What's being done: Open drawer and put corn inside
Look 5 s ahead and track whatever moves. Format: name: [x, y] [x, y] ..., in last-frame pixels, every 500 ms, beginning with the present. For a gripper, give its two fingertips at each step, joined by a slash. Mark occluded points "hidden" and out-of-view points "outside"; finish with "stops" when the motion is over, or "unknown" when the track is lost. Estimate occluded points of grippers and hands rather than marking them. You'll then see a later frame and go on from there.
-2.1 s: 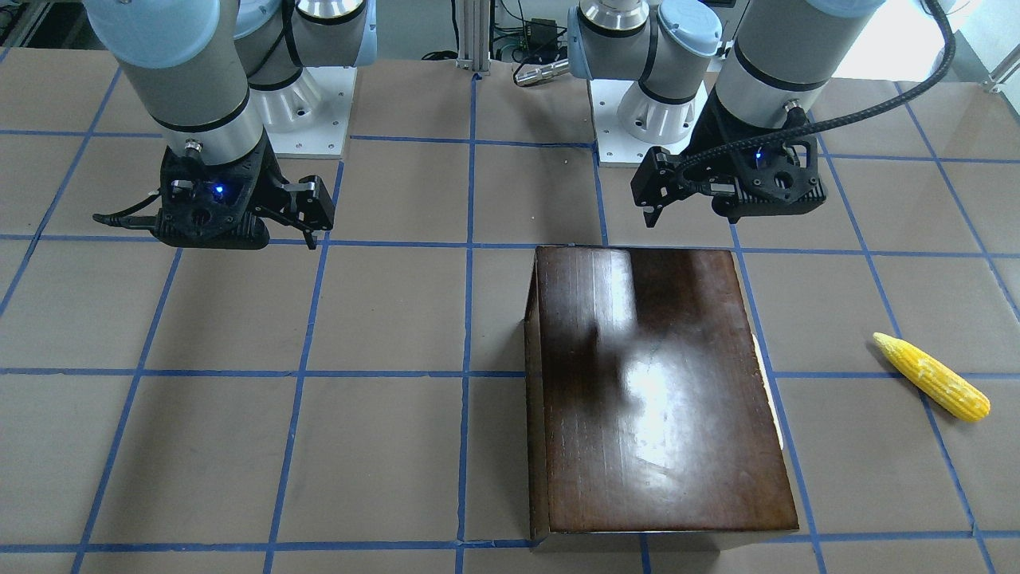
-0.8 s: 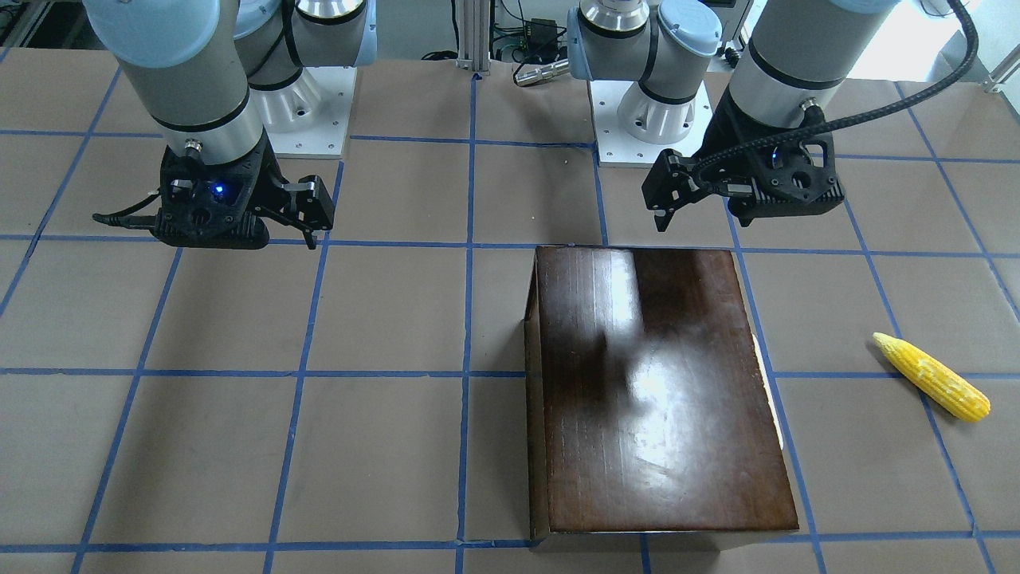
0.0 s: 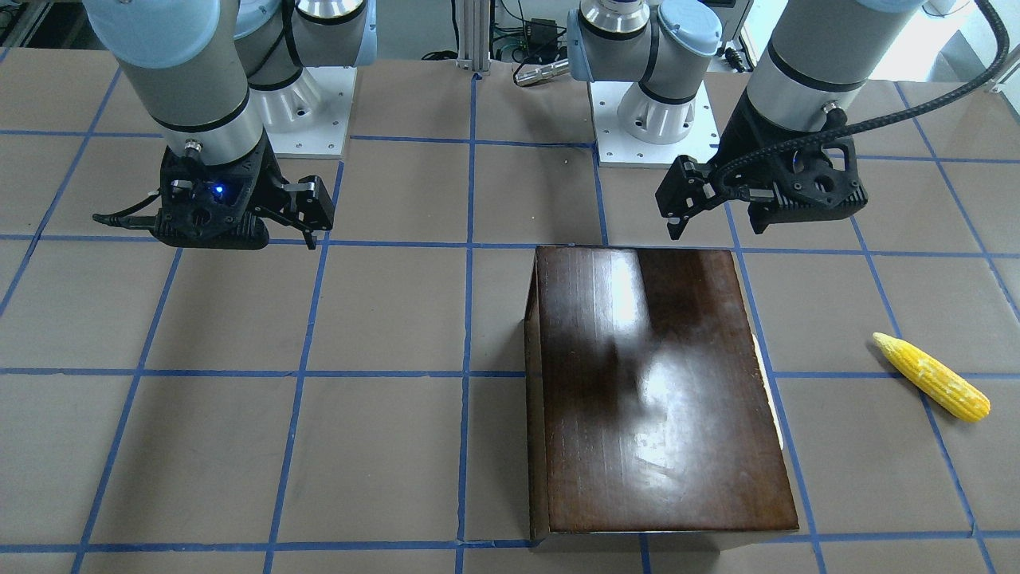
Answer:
robot's left gripper: [749, 230]/[673, 235] [756, 243]/[679, 249] [768, 247]/[690, 253] [790, 248]/[712, 256] [790, 245]/[711, 252] [789, 235]/[710, 242] [831, 254]/[753, 257] [923, 312]/[850, 303] [883, 367]/[824, 352] [836, 384]/[785, 369] [814, 395]/[767, 380]

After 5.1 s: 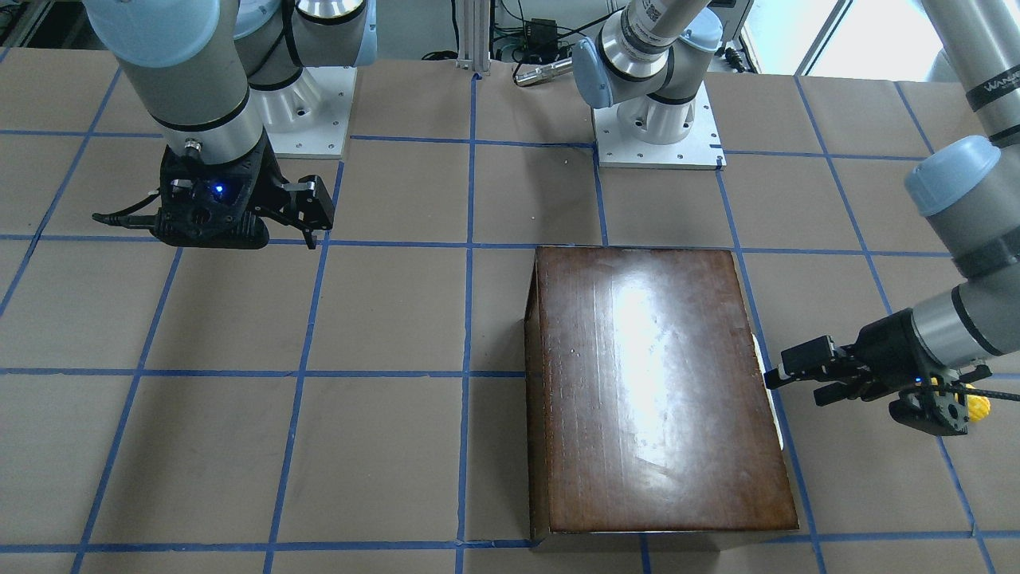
light wooden drawer with dark front: [669, 394] [669, 394] [670, 394] [681, 394] [691, 395] [702, 395] [717, 395] [732, 394] [738, 394] [751, 393] [765, 393]
robot's left gripper: [811, 398]/[765, 383] [796, 410]/[752, 395] [786, 416]/[745, 401] [799, 419]/[756, 403] [816, 422]/[770, 405] [831, 424]/[786, 408] [845, 419]/[801, 405] [855, 414]/[812, 400] [863, 414]/[819, 398] [872, 413]/[826, 396] [891, 410]/[846, 393]

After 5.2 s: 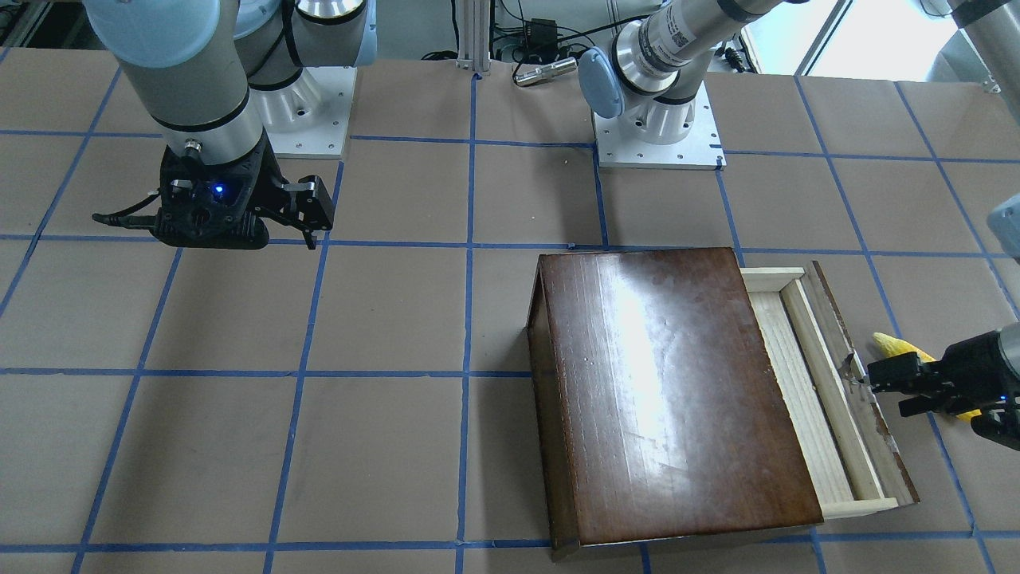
yellow corn cob: [934, 378] [934, 378] [934, 378] [934, 378] [934, 378] [935, 375] [935, 372] [969, 360] [991, 353] [966, 362] [907, 372]
robot's left gripper: [896, 410]/[851, 393] [922, 401]/[873, 386] [997, 366]/[950, 366] [994, 348]/[959, 367] [973, 348]/[945, 379] [954, 355]/[929, 388] [940, 367]/[925, 389] [962, 370]/[949, 385] [1018, 359]/[1001, 370] [961, 372]/[941, 374] [863, 387]/[843, 384]

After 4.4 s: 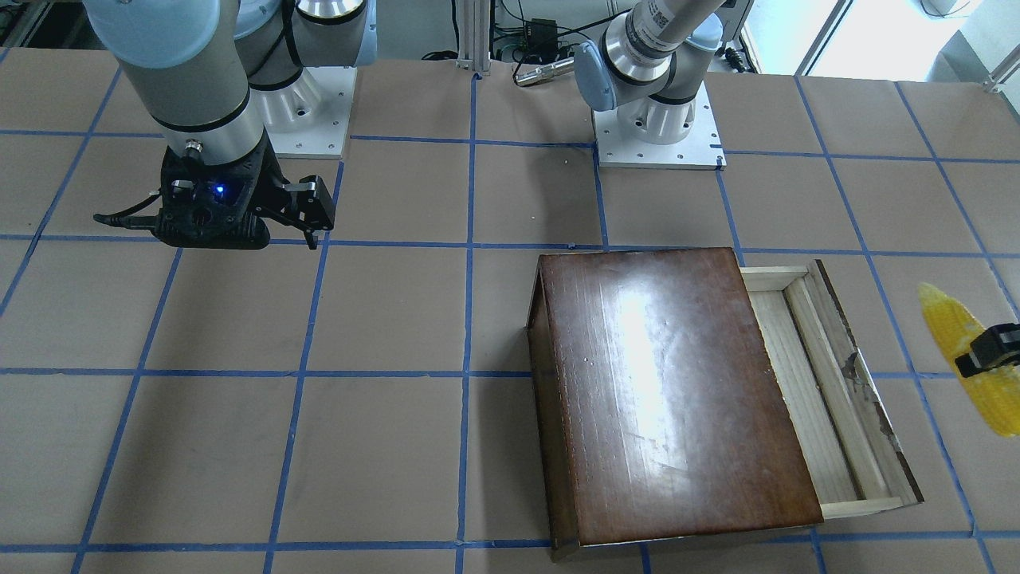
yellow corn cob: [975, 360] [916, 371] [857, 381] [809, 391] [801, 400] [809, 403] [820, 404] stops
robot's left gripper: [979, 368]/[959, 370] [873, 386]/[852, 383] [830, 388]/[811, 385] [804, 400]/[786, 398] [809, 406]/[780, 402] [846, 389]/[784, 381] [871, 340]/[804, 334] [860, 289]/[783, 286] [769, 256]/[690, 256] [724, 248]/[650, 249] [716, 241]/[643, 242]

